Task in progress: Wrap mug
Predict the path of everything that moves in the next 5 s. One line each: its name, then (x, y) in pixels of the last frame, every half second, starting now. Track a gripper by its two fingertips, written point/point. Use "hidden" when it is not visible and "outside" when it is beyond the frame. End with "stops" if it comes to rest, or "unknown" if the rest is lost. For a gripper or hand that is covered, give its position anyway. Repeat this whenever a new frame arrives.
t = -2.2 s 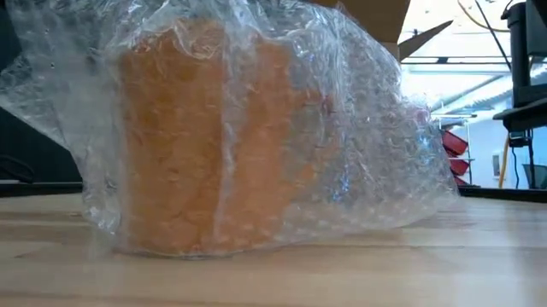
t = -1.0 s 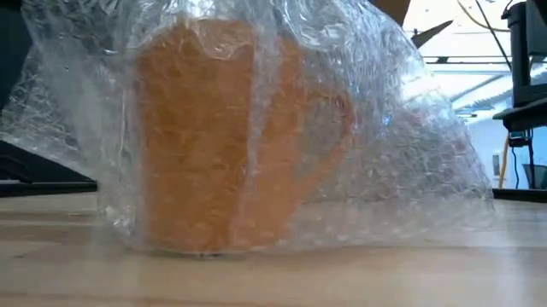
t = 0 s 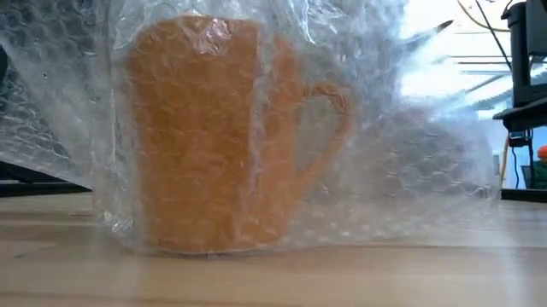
orange mug: (230, 136) (231, 136) (232, 136) (228, 137) (223, 137) (215, 135) (193, 125) (147, 112) (114, 99) (91, 87) (67, 75)
clear bubble wrap: (248, 118) (250, 118) (253, 118) (250, 122) (247, 126) (248, 129) (262, 130) (270, 138) (243, 135) (191, 125) (140, 115)
left gripper: outside outside outside outside outside (17, 114)/(66, 85) (17, 247)/(41, 205) outside outside outside outside

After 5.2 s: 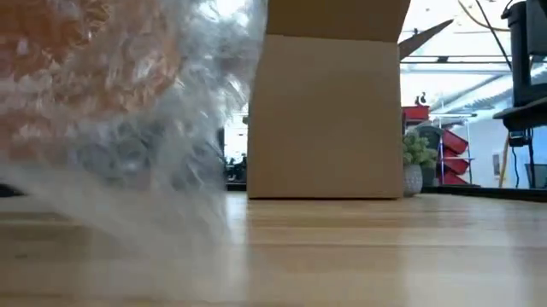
orange mug: (58, 70) (48, 104) (68, 138) (82, 140) (79, 140) (112, 140) (131, 138) (91, 133) (75, 141) (75, 140) (67, 137)
clear bubble wrap: (120, 111) (103, 136) (115, 143) (115, 143) (113, 143) (141, 138) (160, 132) (141, 126) (138, 126) (138, 126) (130, 132)
right gripper: outside (64, 13)/(85, 34) (68, 13)/(94, 38) (104, 17)/(111, 26) (102, 18)/(109, 26) (101, 8)/(108, 16) (104, 0)/(111, 5) (115, 0)/(124, 0) outside (188, 55)/(198, 61) (143, 90)/(193, 96)

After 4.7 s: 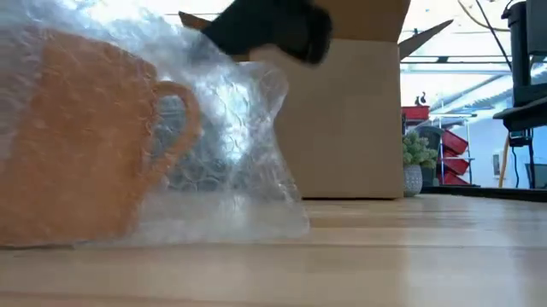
orange mug: (75, 139) (62, 136) (56, 136) (53, 85) hidden hidden hidden hidden hidden hidden hidden
clear bubble wrap: (138, 126) (124, 136) (118, 133) (120, 107) hidden hidden hidden hidden hidden hidden hidden
right gripper: (188, 55)/(198, 61) (113, 113)/(190, 119) (122, 125)/(141, 128) (125, 69)/(142, 73) outside outside outside outside outside outside outside

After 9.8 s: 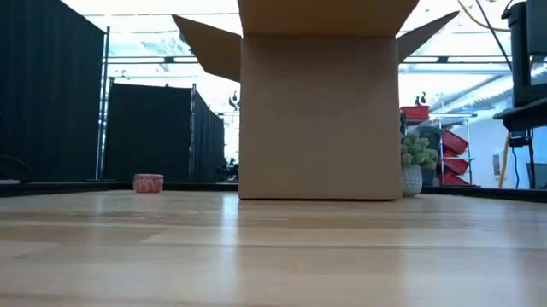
left gripper: outside outside outside outside outside outside outside (115, 32)/(111, 38) (118, 59)/(115, 64) (119, 65)/(115, 69) (119, 65)/(115, 69)
right gripper: outside outside (433, 54)/(438, 58) (447, 64)/(451, 68) (448, 70)/(452, 74) (440, 73)/(444, 77) stops

